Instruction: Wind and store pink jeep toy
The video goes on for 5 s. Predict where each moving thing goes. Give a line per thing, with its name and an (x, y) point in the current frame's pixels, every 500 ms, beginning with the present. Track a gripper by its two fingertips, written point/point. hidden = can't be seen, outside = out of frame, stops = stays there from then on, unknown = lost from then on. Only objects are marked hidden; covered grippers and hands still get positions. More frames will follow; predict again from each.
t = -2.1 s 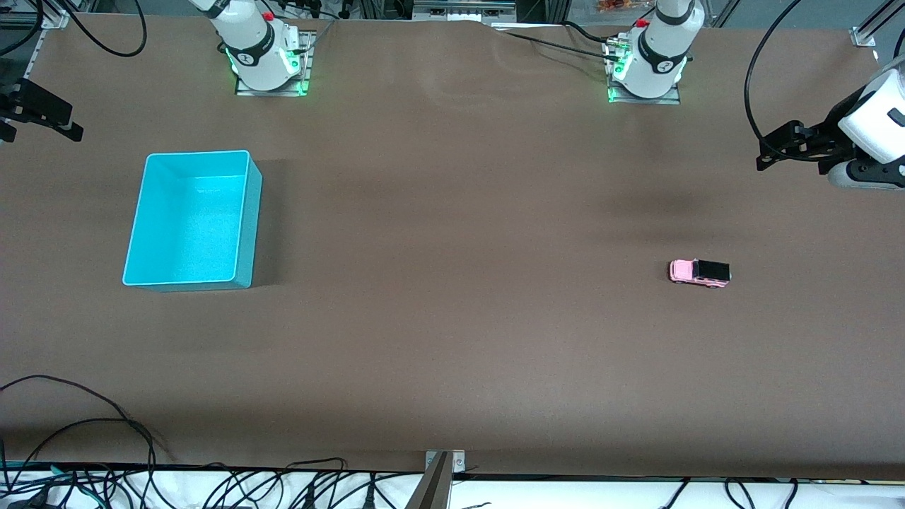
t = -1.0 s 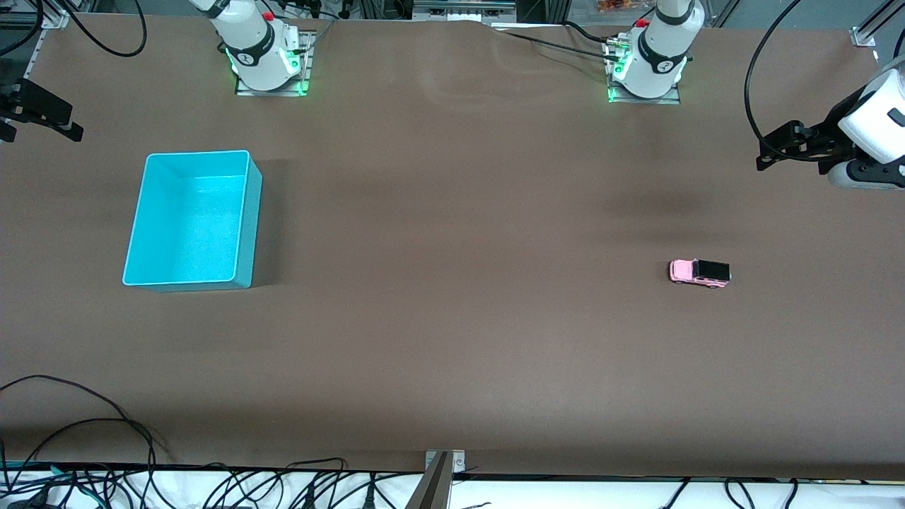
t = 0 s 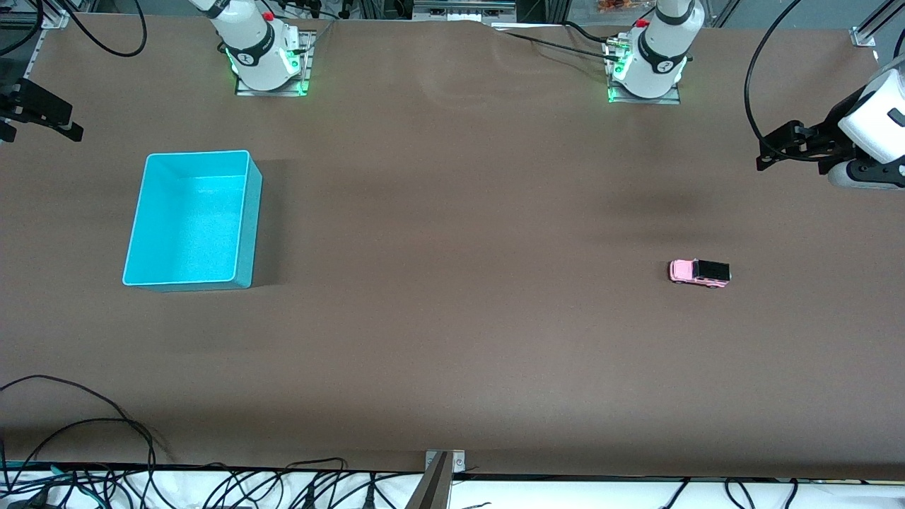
robot's left gripper: (760, 163)/(814, 168) (760, 163)/(814, 168) (760, 163)/(814, 168) (760, 163)/(814, 168) (760, 163)/(814, 168) (756, 167)/(809, 187) (774, 189)/(818, 224) (774, 217)/(798, 261) (750, 237)/(758, 279) (727, 239)/(731, 277) (712, 247)/(716, 283)

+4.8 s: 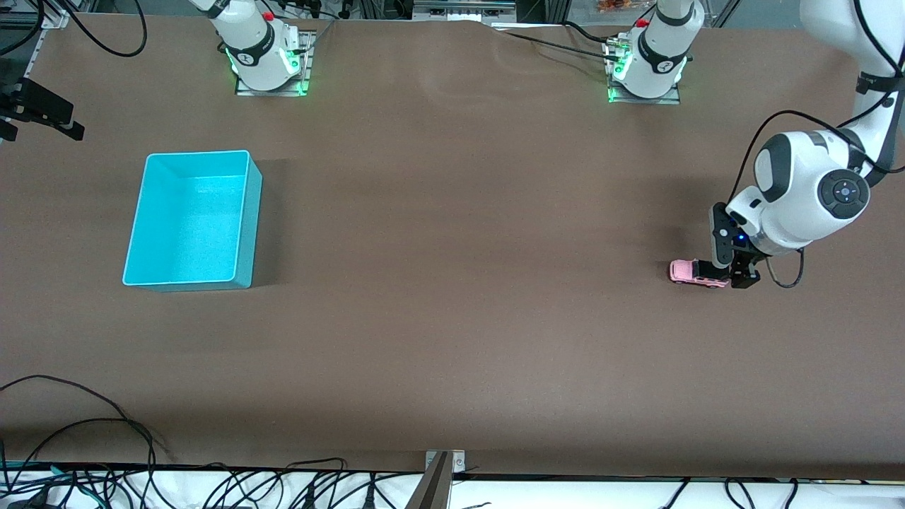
pink toy jeep: (700, 273) (700, 273) (700, 273) (700, 270) (702, 270) (715, 270) (742, 269) (771, 269) (790, 269) (801, 269) (806, 269)
robot's left gripper: (716, 243)/(719, 280) (709, 249)/(712, 284) (700, 251)/(702, 284) (700, 260)/(700, 279) (701, 260)/(702, 279) (717, 259)/(720, 278) (745, 260)/(748, 278) (775, 260)/(778, 278) (788, 260)/(790, 278) (800, 261)/(803, 279) (803, 261)/(806, 279)

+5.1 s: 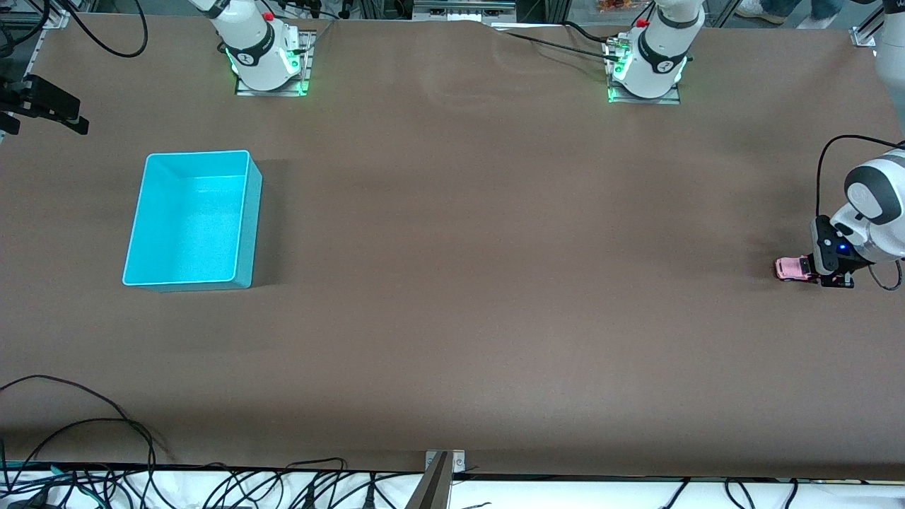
pink toy jeep: (806, 269) (809, 269) (790, 267) (726, 263) (620, 256) (481, 246) (329, 232) (283, 226) stops
robot's left gripper: (804, 261)/(807, 280) (805, 261)/(808, 280) (823, 257)/(826, 293) (838, 253)/(848, 291) (846, 243)/(860, 284) (841, 237)/(860, 279) (823, 228)/(849, 269) (800, 216)/(834, 253) (760, 200)/(801, 228) (739, 179)/(789, 196) (739, 184)/(790, 198)
robot's right gripper: (20, 128)/(84, 128) (22, 129)/(86, 129) (24, 129)/(88, 129) (27, 130)/(90, 129) (27, 130)/(91, 129) (29, 130)/(93, 129) (29, 130)/(93, 129) (29, 130)/(93, 129) (29, 130)/(93, 129) (33, 148)/(96, 147) (90, 175)/(147, 170)

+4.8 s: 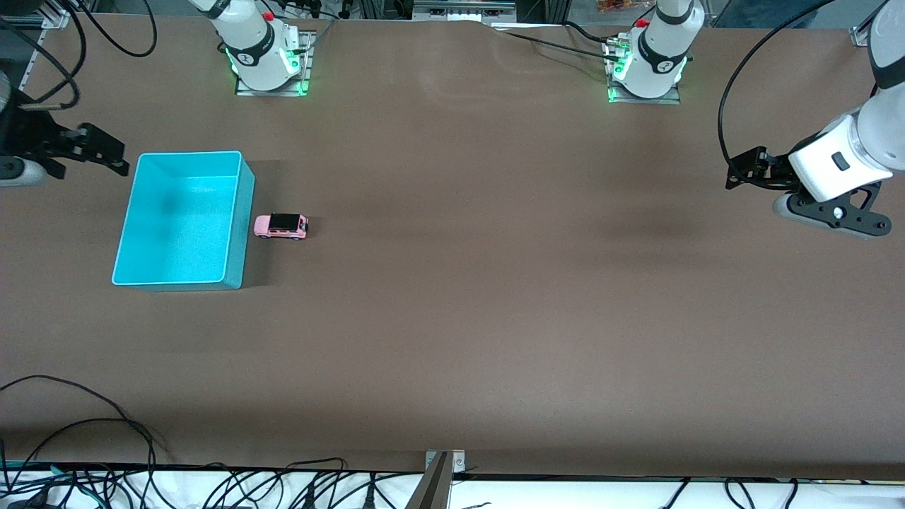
robot's left gripper: (730, 185)/(781, 200) (749, 177)/(802, 190) (749, 169)/(805, 182) stops
robot's right gripper: (74, 175)/(131, 172) (127, 184)/(181, 177) (156, 190)/(207, 182) (159, 191)/(209, 183) (179, 197)/(228, 188) (212, 201)/(258, 190) (230, 198)/(273, 190) (243, 197)/(284, 195) (254, 190)/(289, 202) (267, 196)/(290, 221) (281, 203)/(289, 235)

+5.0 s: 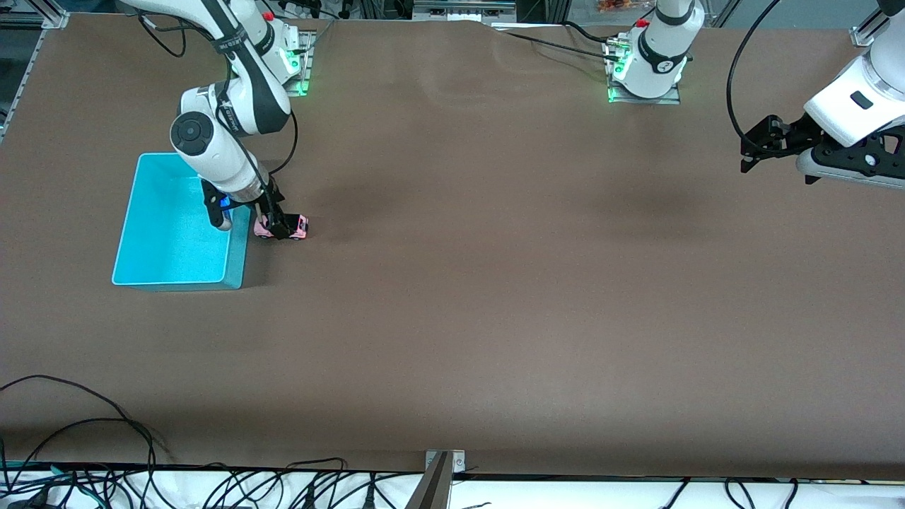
pink toy jeep: (281, 226) (281, 226) (281, 226) (281, 226) (280, 229) (276, 225) (267, 207) (235, 201) (200, 197) (175, 198) (178, 204)
robot's right gripper: (281, 203)/(288, 235) (279, 208)/(281, 241) (282, 211)/(284, 241) (285, 215)/(286, 238) (283, 222)/(283, 240) (279, 213)/(283, 231) (262, 193)/(276, 208) (220, 185)/(239, 196) (184, 185)/(203, 193) (160, 188)/(181, 194) (170, 196)/(189, 201)

